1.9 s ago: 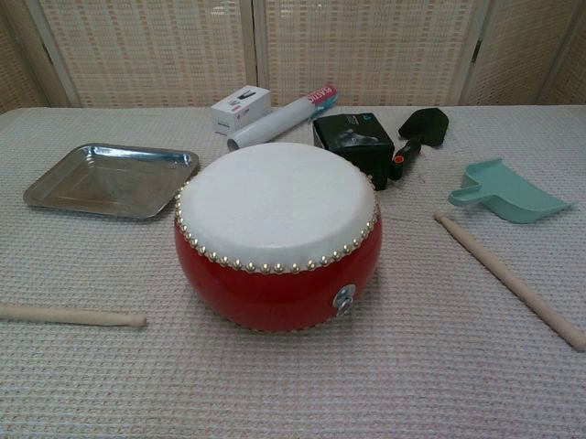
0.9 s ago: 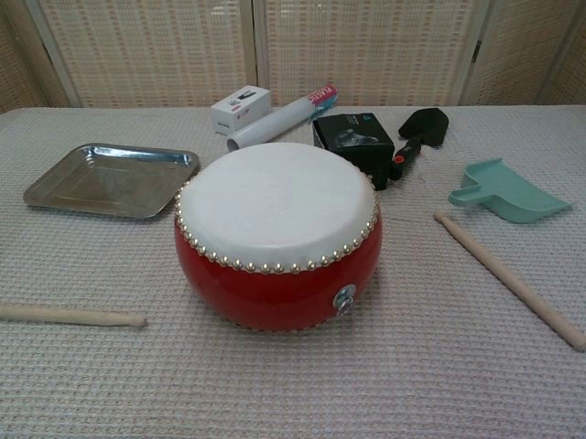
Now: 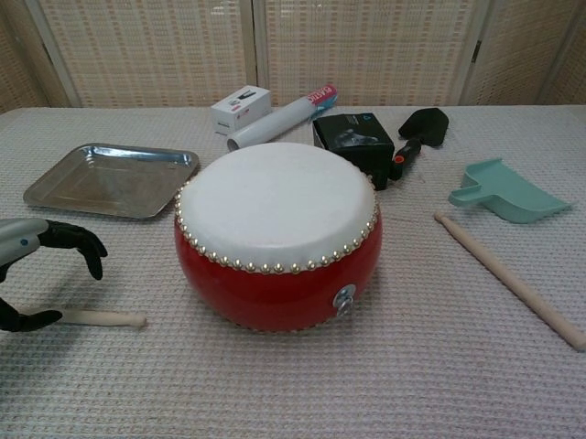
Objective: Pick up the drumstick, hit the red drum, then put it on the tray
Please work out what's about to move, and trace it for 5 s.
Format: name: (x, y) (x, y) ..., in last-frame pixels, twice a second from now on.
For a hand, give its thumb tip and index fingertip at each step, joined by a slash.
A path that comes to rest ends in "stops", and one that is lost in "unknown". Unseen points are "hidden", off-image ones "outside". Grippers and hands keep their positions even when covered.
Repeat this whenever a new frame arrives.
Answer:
wooden drumstick: (40, 315) (40, 315) (41, 321) (42, 318) (43, 313) (41, 299) (41, 258) (34, 233) (25, 233) (13, 236) (3, 250)
left five-fingered robot hand: (60, 315)/(98, 277) (73, 335)/(104, 305) (81, 348)/(112, 323) (83, 333)/(104, 318) (83, 335)/(100, 323) (83, 317)/(94, 301) (62, 257)/(86, 239) (35, 211)/(45, 193) (28, 207)/(32, 186) (10, 200)/(18, 177) (1, 204)/(21, 191)

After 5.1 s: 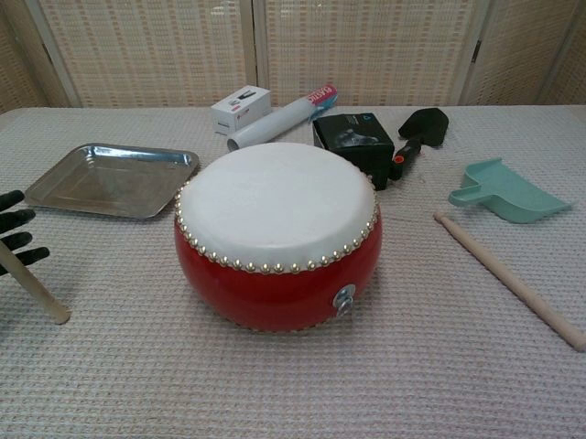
wooden drumstick: (2, 253) (3, 249) (2, 261) (5, 250) (6, 251) (4, 252) (8, 251) (9, 251) (11, 251) (13, 247) (37, 217)
left five-fingered robot hand: (0, 206)/(22, 195) (0, 197)/(34, 187) (23, 192)/(48, 196) (53, 209)/(52, 212) (80, 243)/(59, 222) (94, 273)/(69, 240) (101, 280)/(66, 252) (103, 285)/(67, 260) (103, 291)/(70, 269) (97, 287)/(67, 273) (89, 258)/(62, 244)

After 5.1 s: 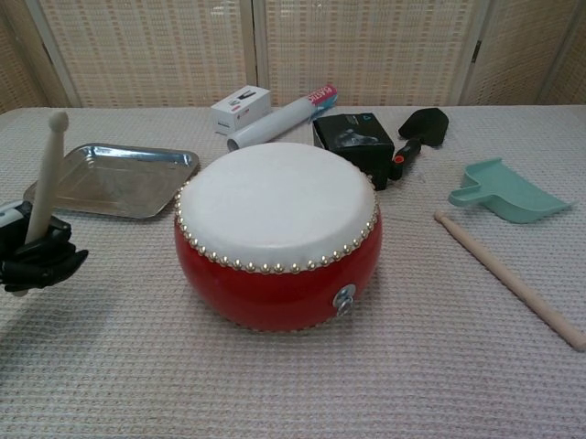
wooden drumstick: (41, 210) (86, 148) (185, 132) (217, 154) (203, 148) (195, 154) (195, 150) (194, 135) (190, 127) (182, 139) (178, 145)
left five-fingered robot hand: (87, 252)/(60, 238) (107, 179)/(94, 159) (180, 145)/(184, 127) (200, 166)/(207, 149) (185, 163)/(191, 145) (176, 168)/(183, 153) (177, 166)/(183, 149) (181, 156)/(184, 135) (180, 152)/(181, 132) (167, 159)/(171, 140) (159, 166)/(167, 147)

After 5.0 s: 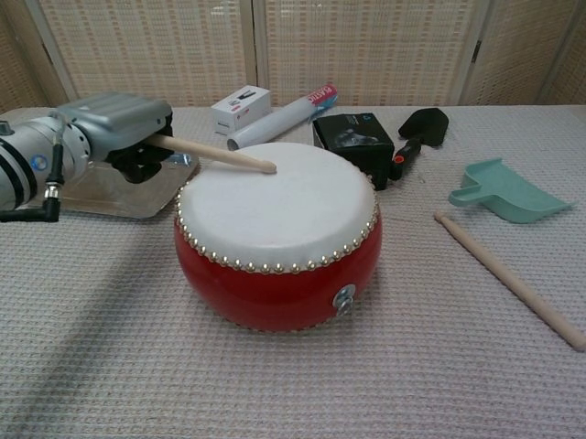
wooden drumstick: (178, 145) (182, 154) (177, 126) (165, 147) (127, 104) (128, 130) (123, 139) (114, 154) (115, 171) (114, 181) (114, 183)
left five-fingered robot hand: (159, 166)/(167, 147) (166, 173)/(173, 154) (172, 156)/(171, 134) (153, 166)/(159, 147) (120, 127)/(119, 109) (118, 146)/(124, 131) (114, 150)/(123, 133) (100, 162)/(120, 129) (107, 164)/(128, 114) (90, 152)/(106, 92) (59, 146)/(73, 77)

